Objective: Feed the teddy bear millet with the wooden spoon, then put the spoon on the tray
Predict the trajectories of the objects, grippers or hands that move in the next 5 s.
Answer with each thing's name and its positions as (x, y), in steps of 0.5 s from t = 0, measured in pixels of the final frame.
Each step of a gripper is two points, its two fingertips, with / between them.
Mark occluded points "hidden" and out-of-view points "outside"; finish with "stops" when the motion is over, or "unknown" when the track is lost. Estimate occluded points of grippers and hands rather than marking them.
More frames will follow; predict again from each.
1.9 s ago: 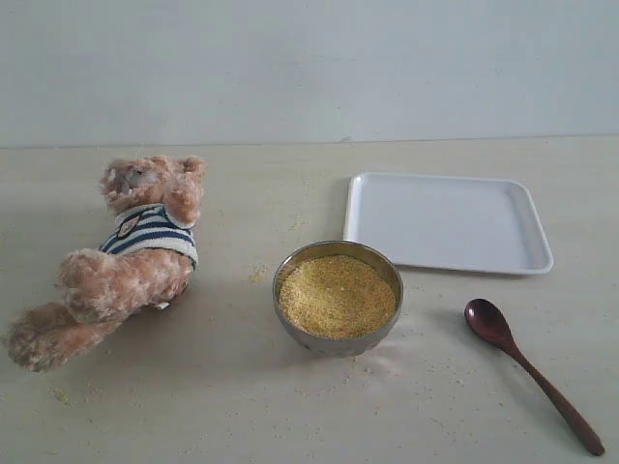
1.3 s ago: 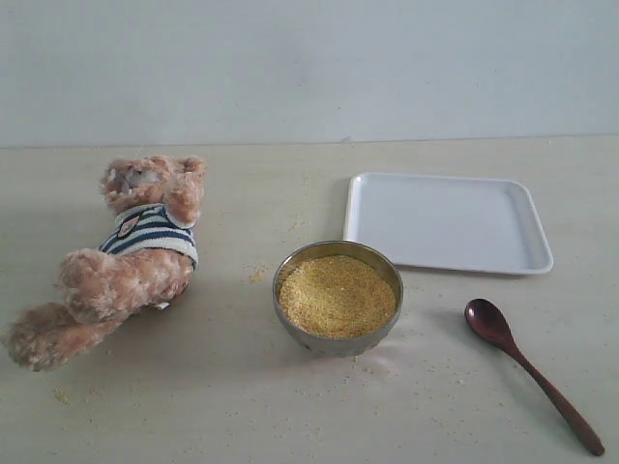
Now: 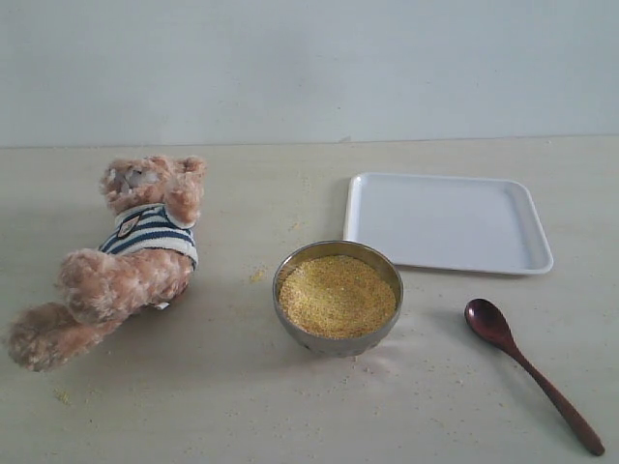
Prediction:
teddy bear in striped sweater: (122, 262) (122, 262) (122, 262) (122, 262) (122, 262) (122, 262) (126, 264) (154, 248) (106, 207) (85, 293) (85, 305)
robot's left gripper: outside outside (49, 190)/(113, 168) (55, 220)/(93, 186) (76, 246)/(111, 215) (91, 262)/(149, 233) (105, 263)/(165, 237) (160, 280)/(203, 265) (135, 220)/(160, 213) (47, 333)/(75, 331) (50, 344)/(77, 341)

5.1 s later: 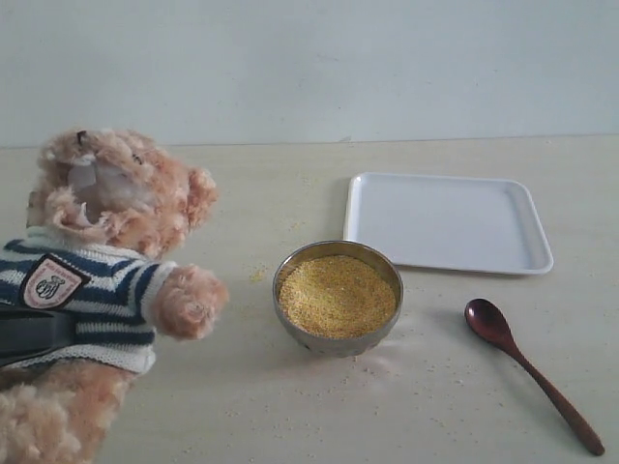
teddy bear in striped sweater: (85, 302) (98, 293) (96, 321) (95, 311) stops
robot's left gripper: (59, 333)/(84, 329) (101, 320)/(118, 310) (86, 349)/(107, 342) (88, 341)/(109, 332) stops
robot's right gripper: outside outside outside outside outside outside outside (568, 343)/outside (579, 371)/outside (567, 405)/(617, 369) (559, 428)/(606, 393)

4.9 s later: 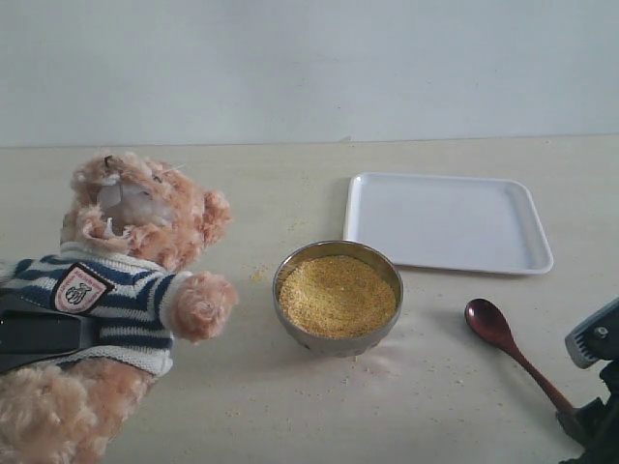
dark wooden spoon: (529, 368) (529, 368) (529, 368) (531, 367) (528, 331) (493, 278) hidden hidden hidden hidden (398, 297)
robot's right gripper: (561, 423)/(609, 388) (550, 428)/(597, 395) (546, 433)/(591, 401) (559, 421)/(574, 412) (569, 386)/(585, 377) (543, 308)/(555, 288) (504, 273)/(509, 251) (467, 274)/(467, 252) (457, 284)/(453, 263) (446, 316)/(445, 295) (439, 322)/(444, 302)

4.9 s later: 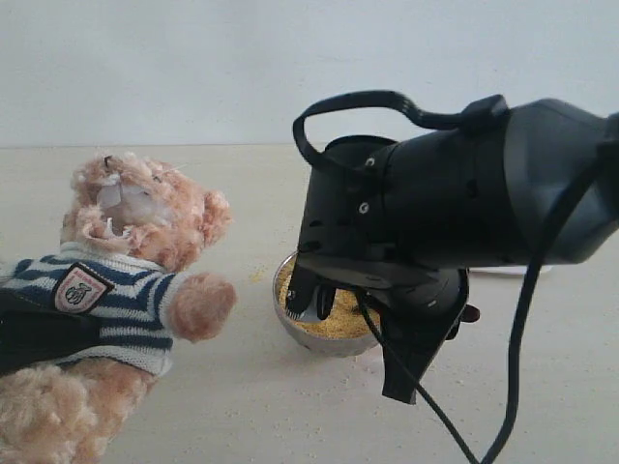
dark wooden spoon: (399, 298) (396, 296) (393, 296) (388, 290) (381, 264) (361, 256) (316, 249) (267, 242) (222, 234) (203, 223) (197, 209)
robot's right gripper: (439, 323)/(443, 303) (433, 330)/(442, 311) (427, 334)/(439, 318) (419, 322)/(432, 307) (424, 307)/(437, 290) (395, 301)/(409, 286) (359, 262)/(373, 243) (280, 275)/(295, 253) (278, 256)/(291, 234) (265, 251)/(275, 229) (253, 236)/(258, 212)

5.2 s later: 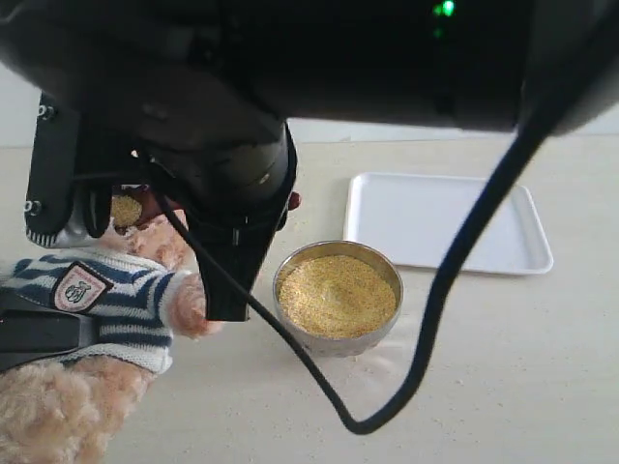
dark wooden spoon: (195, 203) hidden hidden hidden hidden hidden hidden (218, 179) (367, 182) hidden hidden
robot's right gripper: (252, 218)/(253, 193) (277, 207)/(275, 183) (262, 194)/(261, 168) (275, 209)/(273, 185) (277, 195)/(275, 171) (272, 191)/(270, 166) (288, 195)/(288, 170) (297, 216)/(298, 191) (416, 196)/(428, 174) (516, 284)/(520, 261) (472, 273)/(471, 252)

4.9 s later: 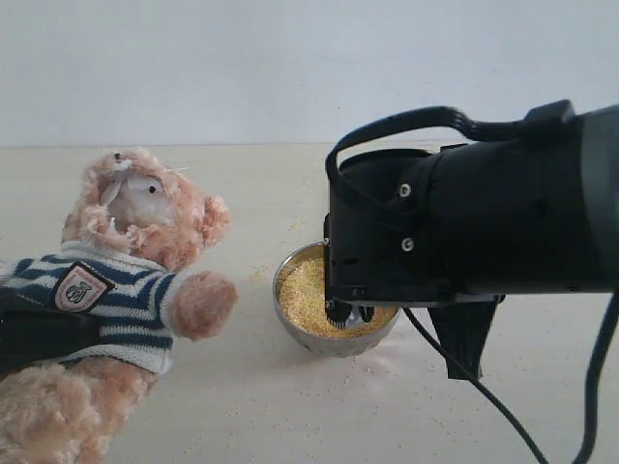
dark wooden spoon: hidden hidden hidden hidden (397, 293) (387, 306) (390, 308) (393, 305) (394, 302) (396, 300) (394, 306)
robot's right gripper: (479, 279)/(478, 258) (463, 276)/(459, 256) (452, 292)/(448, 272) (435, 312)/(433, 292) (437, 316)/(440, 296) (429, 340)/(438, 323) (436, 348)/(448, 333) (429, 340)/(441, 325) (427, 343)/(440, 328) (429, 341)/(442, 326) (431, 353)/(444, 337)

